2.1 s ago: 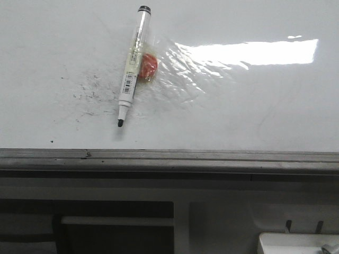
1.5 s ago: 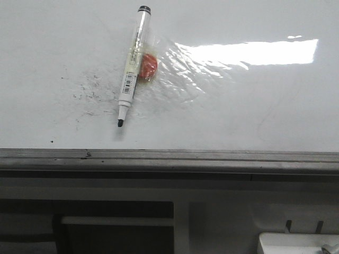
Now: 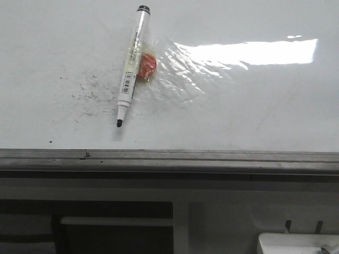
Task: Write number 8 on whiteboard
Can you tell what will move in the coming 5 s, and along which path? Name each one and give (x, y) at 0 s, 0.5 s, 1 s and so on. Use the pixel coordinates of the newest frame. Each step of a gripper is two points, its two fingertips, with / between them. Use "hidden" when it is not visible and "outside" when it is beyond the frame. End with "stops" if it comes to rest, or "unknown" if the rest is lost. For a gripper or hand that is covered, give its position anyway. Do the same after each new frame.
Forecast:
white marker with taped red magnet: (135, 65) (135, 65) (135, 65) (136, 65) (129, 48) (119, 27) (115, 18) (115, 10) (144, 3) (220, 4) (279, 8)
left gripper: outside outside (109, 73)/(72, 85) (129, 53)/(125, 97) (123, 69)/(126, 90) (111, 93)/(115, 78) (107, 102)/(111, 71) (99, 87)/(107, 57) (83, 69)/(93, 39) (66, 64)/(71, 30) (52, 59)/(54, 22)
right gripper: outside outside outside outside outside (289, 3)/(294, 13) (173, 2)/(237, 14) outside outside outside outside

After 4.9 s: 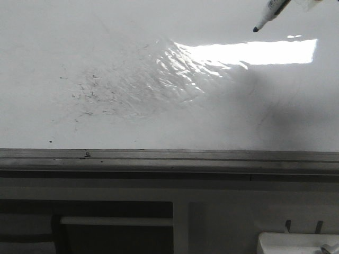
white marker with taped red magnet: (281, 4) (273, 21) (275, 34) (307, 63) (283, 13) (239, 0) (201, 15) (171, 40) (163, 56) (155, 55) (120, 43)
left gripper: (52, 59)/(54, 22) outside outside outside outside outside outside (114, 82)/(107, 45) (181, 141)/(172, 101) (190, 151)/(189, 119) (156, 129)/(139, 107)
right gripper: outside (254, 28)/(281, 57) (253, 54)/(289, 84) (281, 82)/(327, 103) (270, 12)/(302, 10) outside outside (145, 34)/(180, 40) (130, 44)/(162, 58) (127, 51)/(155, 69) (222, 23)/(235, 40)

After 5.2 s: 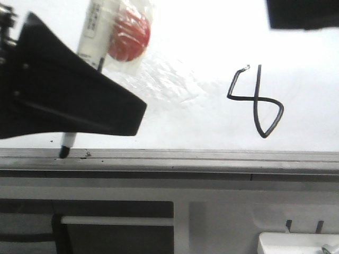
white marker with taped red magnet: (103, 37) (157, 59) (165, 66) (172, 85) (172, 96) stops
left gripper: (140, 117)/(114, 101) (191, 65)/(176, 111) (208, 62)/(182, 110) (210, 55)/(181, 100) (204, 68)/(131, 86) outside outside outside outside outside outside

